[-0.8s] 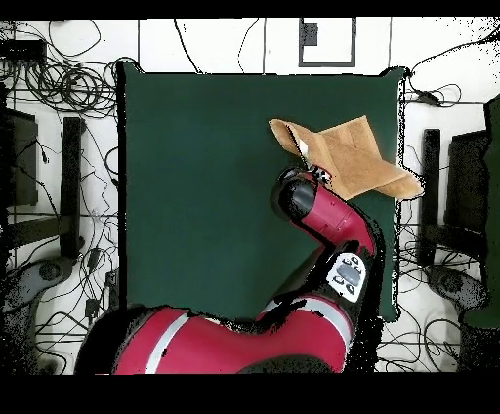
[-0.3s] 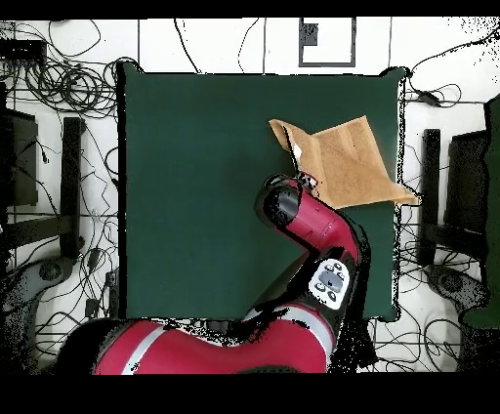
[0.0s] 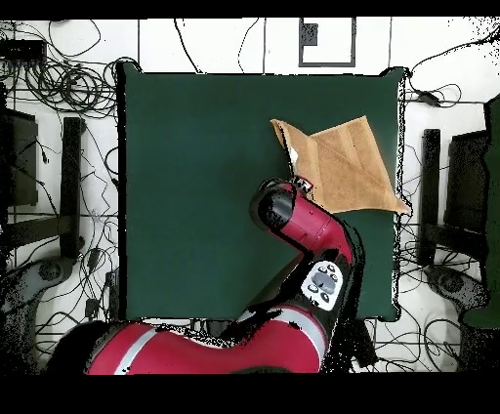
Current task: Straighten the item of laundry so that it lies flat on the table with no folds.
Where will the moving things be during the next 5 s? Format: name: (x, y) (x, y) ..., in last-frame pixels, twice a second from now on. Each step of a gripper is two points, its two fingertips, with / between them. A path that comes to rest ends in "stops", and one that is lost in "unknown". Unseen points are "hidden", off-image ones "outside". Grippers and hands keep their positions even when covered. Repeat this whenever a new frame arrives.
tan towel: (340, 168) (338, 171) (336, 173) (334, 175) (331, 178) (327, 181) (324, 182) (320, 183) (314, 184) (309, 185) (303, 187)
gripper: (304, 194)/(304, 194) (303, 202)/(303, 202) (299, 206)/(299, 206) (294, 209)/(294, 209) (291, 212)/(291, 212) (286, 216)/(286, 216) (285, 221)/(285, 221) (278, 219)/(278, 219) (269, 216)/(269, 216) (266, 215)/(266, 215) (254, 214)/(254, 214)

